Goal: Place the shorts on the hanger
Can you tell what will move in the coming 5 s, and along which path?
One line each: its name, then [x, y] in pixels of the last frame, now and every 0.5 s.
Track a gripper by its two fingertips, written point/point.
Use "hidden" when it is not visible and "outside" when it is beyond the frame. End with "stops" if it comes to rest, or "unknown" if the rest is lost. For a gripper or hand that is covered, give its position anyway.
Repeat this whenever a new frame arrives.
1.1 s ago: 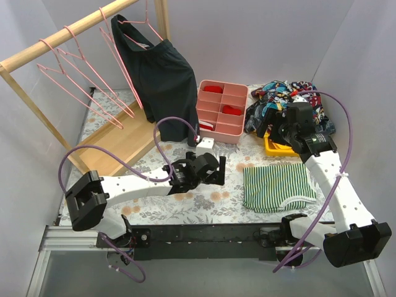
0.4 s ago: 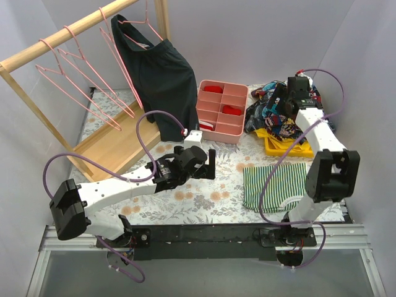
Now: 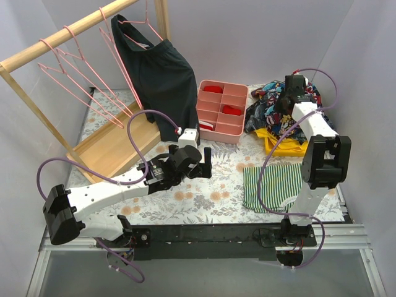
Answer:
colorful comic-print shorts: [286, 110] [283, 95] [249, 117] [216, 146] [207, 154] [204, 158] [204, 158] [204, 159] [204, 161] [205, 162] [207, 164]
robot's left gripper: [187, 163]/[211, 166] [185, 160]/[209, 161] [187, 149]/[208, 151] [207, 128]/[225, 132] [207, 139]/[210, 139] [199, 149]/[201, 149] [196, 151]/[198, 151] [193, 153]/[195, 154] [189, 160]/[192, 160] [190, 173]/[193, 174] [202, 183]/[210, 185]
robot's right gripper: [278, 109]/[279, 110] [297, 69]/[297, 69] [275, 50]/[275, 50] [221, 109]/[221, 109] [222, 132]/[239, 131] [223, 158]/[237, 156] [217, 145]/[228, 145] [214, 151]/[217, 151] [208, 150]/[211, 152] [229, 130]/[229, 130] [254, 145]/[254, 145]

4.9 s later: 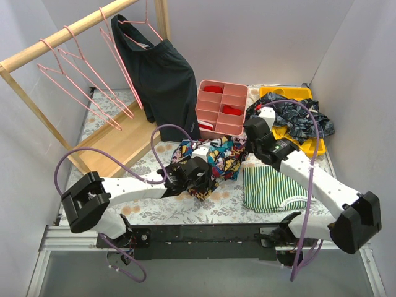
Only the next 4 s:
colorful comic-print shorts: [207, 164] [206, 164] [206, 164] [208, 159] [213, 135] [209, 171] [207, 182] stops
robot's left gripper: [203, 181]/[211, 183] [197, 193]/[210, 195] [188, 202]/[201, 203] [192, 186]/[194, 186] [167, 103]/[169, 103] [182, 158]/[184, 158] [192, 158]/[204, 161] [135, 70]/[156, 62] [108, 58]/[124, 50]
robot's right gripper: [253, 142]/[253, 142] [254, 144]/[254, 144] [253, 145]/[253, 145] [256, 142]/[256, 142] [276, 77]/[276, 77] [260, 123]/[260, 123] [249, 150]/[260, 151] [244, 148]/[257, 148] [241, 149]/[253, 148]

